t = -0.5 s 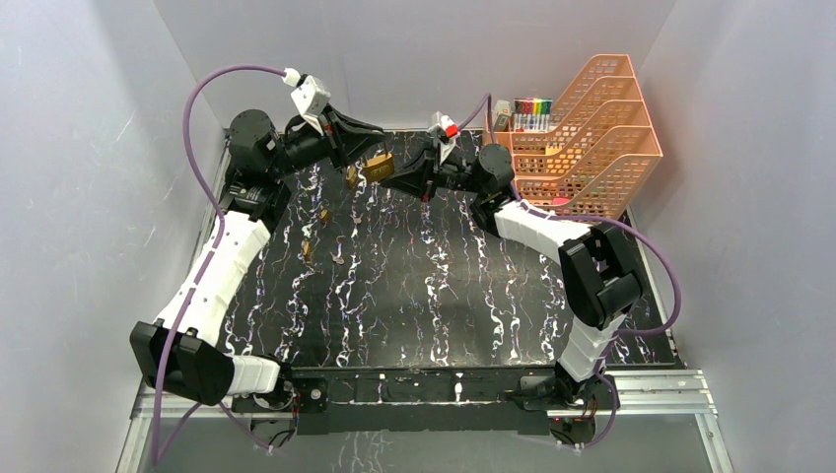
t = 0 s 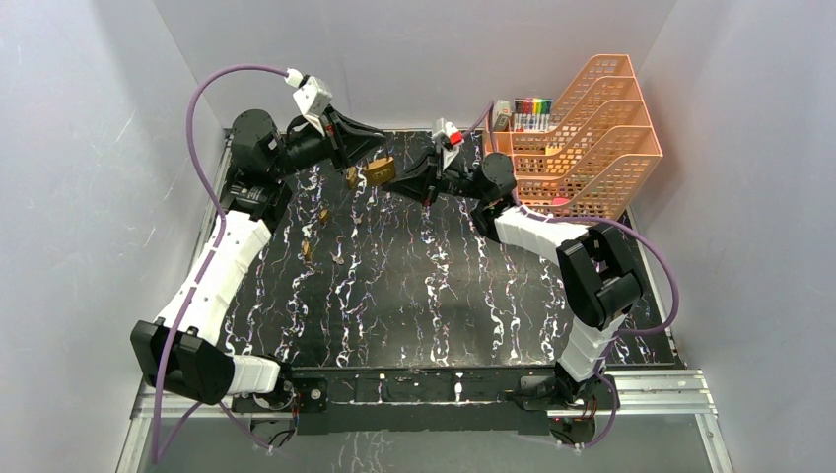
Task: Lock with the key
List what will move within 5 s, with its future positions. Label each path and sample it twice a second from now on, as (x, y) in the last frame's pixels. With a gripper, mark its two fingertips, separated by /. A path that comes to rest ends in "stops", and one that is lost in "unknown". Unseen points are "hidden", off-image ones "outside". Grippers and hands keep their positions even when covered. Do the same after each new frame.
large brass padlock: (380, 169) (380, 180) (379, 191) (379, 203) (373, 199) (376, 214) (378, 224) stops
robot's left gripper: (383, 131)/(384, 134) (387, 137)/(389, 139) (371, 100)/(373, 103) (377, 173)/(380, 174) (369, 181)/(372, 181) (372, 192)/(375, 193) (374, 201)/(377, 201) (361, 192)/(384, 194) (345, 141)/(387, 146) (303, 137)/(343, 140) (310, 152)/(348, 156)
robot's right gripper: (382, 185)/(382, 185) (386, 193)/(386, 193) (394, 237)/(394, 237) (410, 205)/(410, 205) (414, 223)/(414, 223) (408, 217)/(408, 217) (402, 221)/(402, 221) (392, 227)/(416, 230) (411, 183)/(443, 180) (474, 178)/(513, 175) (485, 179)/(525, 176)

